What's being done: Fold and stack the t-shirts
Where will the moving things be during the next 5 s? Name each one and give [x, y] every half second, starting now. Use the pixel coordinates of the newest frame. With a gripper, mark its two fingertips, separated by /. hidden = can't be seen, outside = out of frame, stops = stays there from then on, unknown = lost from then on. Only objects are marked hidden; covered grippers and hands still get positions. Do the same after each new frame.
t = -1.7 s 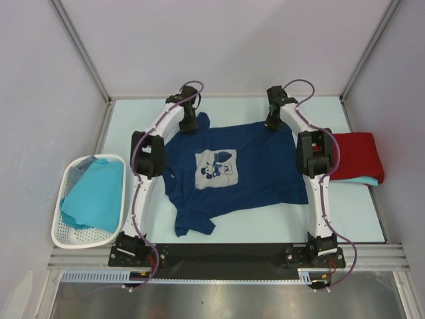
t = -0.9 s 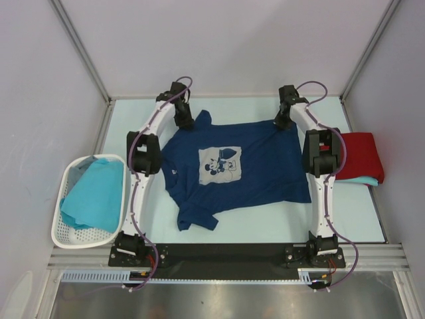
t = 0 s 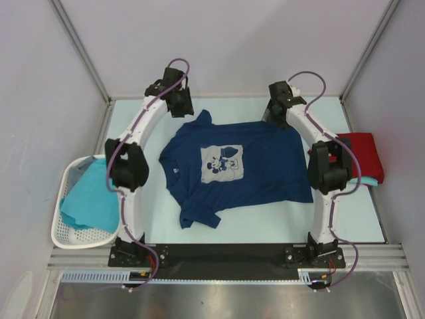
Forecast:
navy t-shirt with Mickey Mouse print: [235, 167] [235, 167] [235, 167] [235, 167] [235, 167] [235, 167] [231, 166] [227, 166] stops
robot's left gripper: [185, 116]/[193, 114] [185, 180]/[192, 181] [186, 189]/[192, 189] [178, 185]/[184, 185] [179, 181]/[184, 181] [178, 182]/[180, 182] [165, 179]/[165, 179] [157, 177]/[160, 176] [171, 170]/[179, 169] [175, 201]/[184, 201] [180, 215]/[189, 216]
robot's right gripper: [268, 122]/[281, 127] [272, 162]/[285, 165] [270, 177]/[283, 179] [272, 176]/[284, 178] [273, 174]/[286, 177] [275, 174]/[287, 176] [277, 174]/[289, 176] [278, 174]/[291, 177] [269, 177]/[283, 179] [269, 187]/[284, 189] [265, 193]/[279, 193]

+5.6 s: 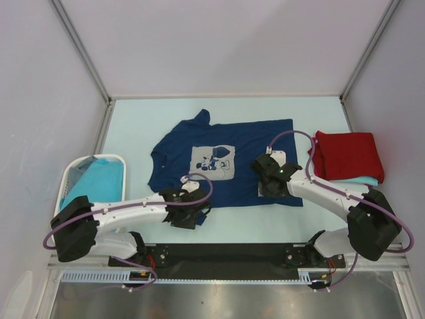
robot's left gripper: [182, 224]/[191, 226] [190, 210]/[197, 211] [185, 207]/[193, 208] [185, 180]/[192, 180] [181, 192]/[188, 192] [180, 210]/[186, 211] [184, 214]/[190, 214] [181, 192]/[187, 192] [179, 185]/[185, 184] [184, 191]/[189, 191] [182, 215]/[187, 216]

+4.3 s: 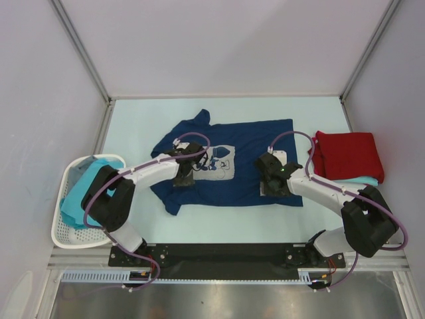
robot's left gripper: [180, 185]/[185, 185] [185, 214]/[190, 215] [173, 202]/[181, 202] [189, 199]/[195, 199] [201, 201]/[206, 201] [191, 220]/[196, 221] [175, 219]/[182, 219] [192, 203]/[199, 203] [197, 212]/[202, 213] [189, 217]/[194, 217] [187, 213]/[193, 214]

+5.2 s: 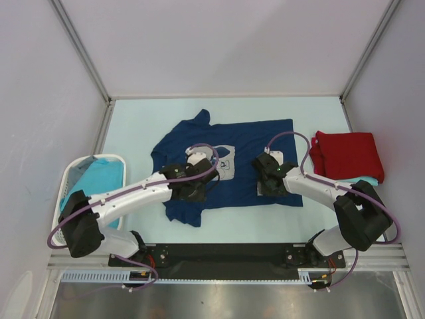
robot's left gripper: [193, 196]/[200, 197] [190, 208]/[195, 208] [191, 215]/[196, 216] [194, 215]/[194, 215] [189, 210]/[189, 210] stops
robot's right gripper: [264, 193]/[277, 193] [264, 192]/[278, 192] [264, 192]/[278, 193] [264, 192]/[278, 193] [264, 193]/[278, 193] [268, 192]/[283, 193] [278, 200]/[291, 203] [280, 203]/[292, 208] [284, 198]/[296, 203] [286, 201]/[293, 204] [288, 202]/[288, 202]

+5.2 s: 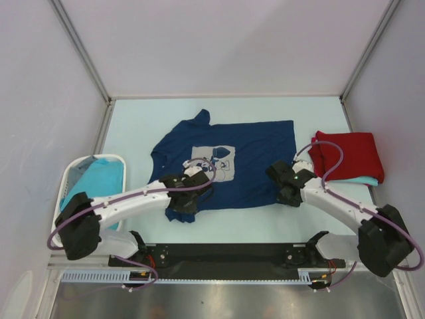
navy t-shirt with Mickey Mouse print: [226, 166] [225, 162] [225, 155] [227, 154] [229, 158] [230, 163] [232, 161] [231, 160] stops
robot's left gripper: [187, 209]/[187, 209] [181, 185]/[181, 185] [163, 166]/[163, 166] [157, 159]/[157, 159] [155, 180]/[155, 180] [172, 188]/[172, 188] [172, 178]/[172, 178] [178, 163]/[178, 163] [173, 146]/[173, 146] [175, 151]/[175, 151] [175, 153]/[175, 153]
robot's right gripper: [288, 200]/[288, 200] [296, 184]/[296, 184] [306, 174]/[306, 174] [308, 172]/[308, 172] [304, 179]/[304, 179] [295, 188]/[295, 188] [296, 186]/[296, 186] [293, 173]/[293, 173] [296, 168]/[296, 168] [294, 165]/[294, 165] [291, 162]/[291, 162]

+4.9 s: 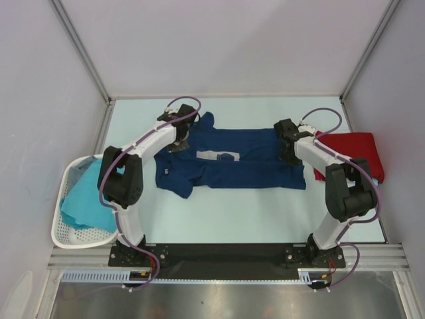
robot's left gripper: [174, 152]/[174, 152] [176, 153]/[176, 153] [170, 153]/[178, 151] [187, 174]/[195, 174] [178, 189]/[186, 189] [175, 197]/[182, 197] [181, 197]/[189, 196] [183, 196]/[191, 196] [179, 190]/[185, 189] [182, 190]/[183, 190] [178, 178]/[178, 178]
robot's right gripper: [292, 162]/[292, 162] [288, 160]/[288, 160] [281, 150]/[294, 155] [270, 179]/[281, 181] [269, 178]/[279, 180] [271, 175]/[281, 177] stops

